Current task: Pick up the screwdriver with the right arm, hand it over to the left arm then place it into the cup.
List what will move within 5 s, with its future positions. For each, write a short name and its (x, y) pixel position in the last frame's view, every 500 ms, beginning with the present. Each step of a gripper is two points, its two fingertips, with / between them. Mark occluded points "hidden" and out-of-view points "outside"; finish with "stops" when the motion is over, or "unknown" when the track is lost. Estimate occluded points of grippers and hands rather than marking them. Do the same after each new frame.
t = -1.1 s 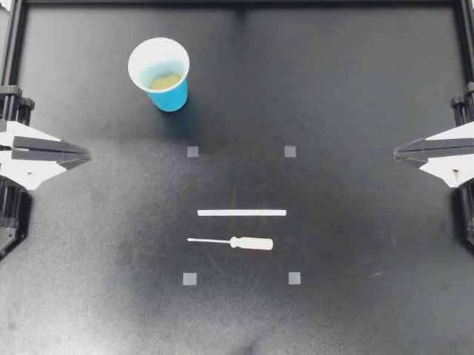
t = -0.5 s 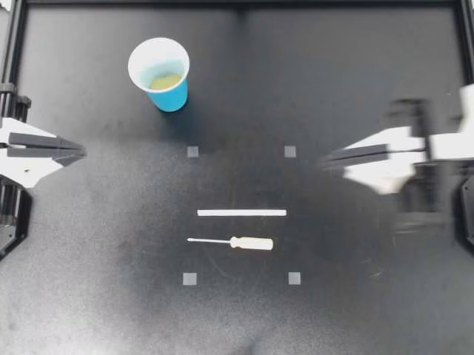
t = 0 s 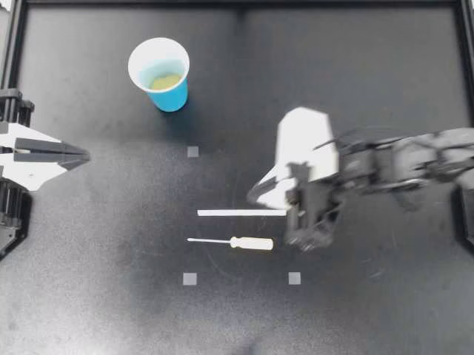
yellow-handled screwdriver: (233, 242) (233, 242) (233, 242) (233, 242) (233, 242) (226, 243) (224, 230) (215, 190) (205, 177) (197, 167) (196, 166)
left gripper: (90, 154)/(90, 158) (92, 158)/(92, 161) (91, 158)/(91, 162) (91, 158)/(91, 162) (91, 158)/(91, 162) (100, 160)/(100, 164) (130, 146)/(132, 183) (173, 141)/(170, 180) (184, 142)/(181, 179) (194, 145)/(192, 175) (198, 151)/(197, 159)
right gripper: (248, 195)/(249, 199) (238, 222)/(240, 248) (241, 229)/(241, 258) (244, 231)/(243, 257) (244, 237)/(244, 251) (237, 239)/(237, 248) (233, 225)/(233, 240) (221, 185)/(220, 201) (210, 172)/(210, 190) (201, 162)/(201, 180) (200, 159)/(199, 181)

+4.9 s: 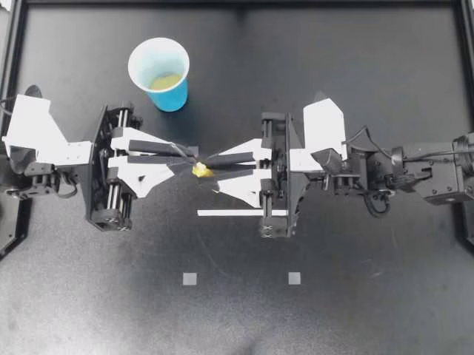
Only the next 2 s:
yellow-handled screwdriver: (197, 167) (194, 163) (183, 131) (172, 98) (163, 72)
left gripper: (199, 151)/(197, 160) (197, 149)/(196, 156) (181, 107)/(184, 115) (165, 65)/(172, 75) (152, 31)/(162, 42)
right gripper: (200, 162)/(199, 180) (200, 146)/(199, 184) (220, 140)/(218, 179) (240, 134)/(238, 174) (256, 129)/(254, 169)

